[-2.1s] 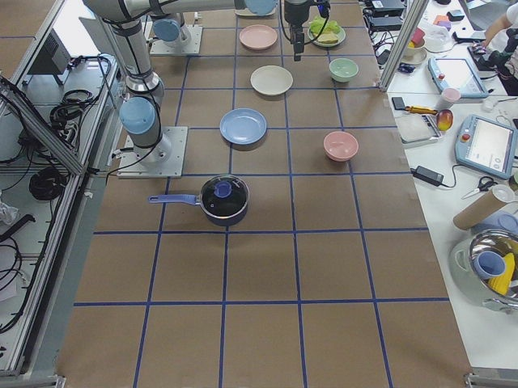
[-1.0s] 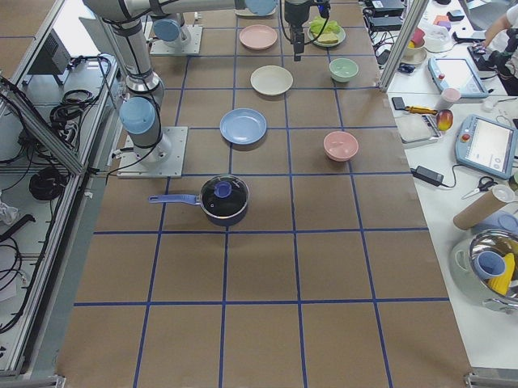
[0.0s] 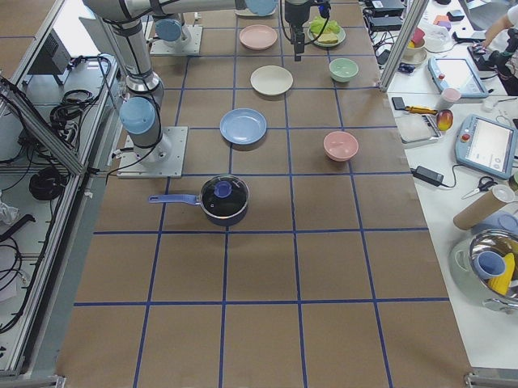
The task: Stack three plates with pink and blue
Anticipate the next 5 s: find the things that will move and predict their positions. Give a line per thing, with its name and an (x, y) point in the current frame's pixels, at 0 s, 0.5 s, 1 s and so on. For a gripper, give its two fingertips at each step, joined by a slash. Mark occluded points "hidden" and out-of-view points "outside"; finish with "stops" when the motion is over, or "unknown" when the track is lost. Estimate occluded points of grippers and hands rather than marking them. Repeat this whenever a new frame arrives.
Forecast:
robot's left gripper: outside/(270, 3) (263, 13)/(265, 22) (260, 27)/(262, 33) (259, 33)/(261, 40) (259, 38)/(261, 45) (259, 42)/(261, 49) (260, 44)/(261, 50) (260, 43)/(261, 49) (261, 45)/(262, 48) stops

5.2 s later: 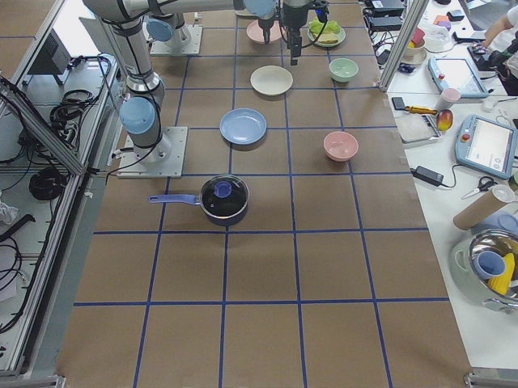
pink plate: (265, 31) hidden hidden hidden (273, 64) (271, 73) (270, 78) stops
blue plate: (243, 126) (243, 126) (243, 126) (243, 126) (243, 126) (243, 127) (244, 127) (247, 129) (249, 130) (255, 125) (262, 119)
robot's left gripper: (269, 41)/(269, 42) (279, 35)/(279, 36) (283, 44)/(283, 44) (281, 59)/(281, 60) (275, 78)/(275, 79) (272, 91)/(272, 91) (272, 91)/(272, 91) (273, 90)/(273, 90) (274, 88)/(274, 89) (274, 86)/(274, 91) (275, 68)/(274, 85)
robot's right gripper: (290, 49)/(294, 65) (286, 65)/(290, 80) (272, 90)/(276, 107) (254, 106)/(256, 124) (241, 123)/(241, 141) (241, 134)/(240, 145) (242, 139)/(242, 147) (242, 144)/(242, 145) (248, 145)/(248, 147) (260, 137)/(260, 138) (266, 136)/(266, 137)

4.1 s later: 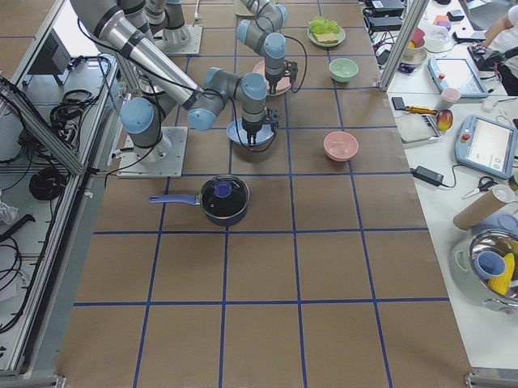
blue plate: (250, 130) (257, 124) (263, 118) (269, 110) (272, 88) (272, 77) (270, 76) stops
robot's left gripper: (274, 89)/(274, 89) (274, 83)/(274, 91) (276, 63)/(275, 80) (284, 34)/(283, 51) (289, 7)/(288, 23) outside outside outside outside outside outside
robot's right gripper: (251, 144)/(251, 146) (262, 137)/(262, 138) (267, 135)/(267, 136) (271, 125)/(272, 126) (274, 104)/(274, 105) (271, 83)/(271, 84) (269, 84)/(269, 85) (276, 76)/(278, 87) (288, 63)/(291, 78) (284, 58)/(286, 75) (279, 51)/(282, 68)

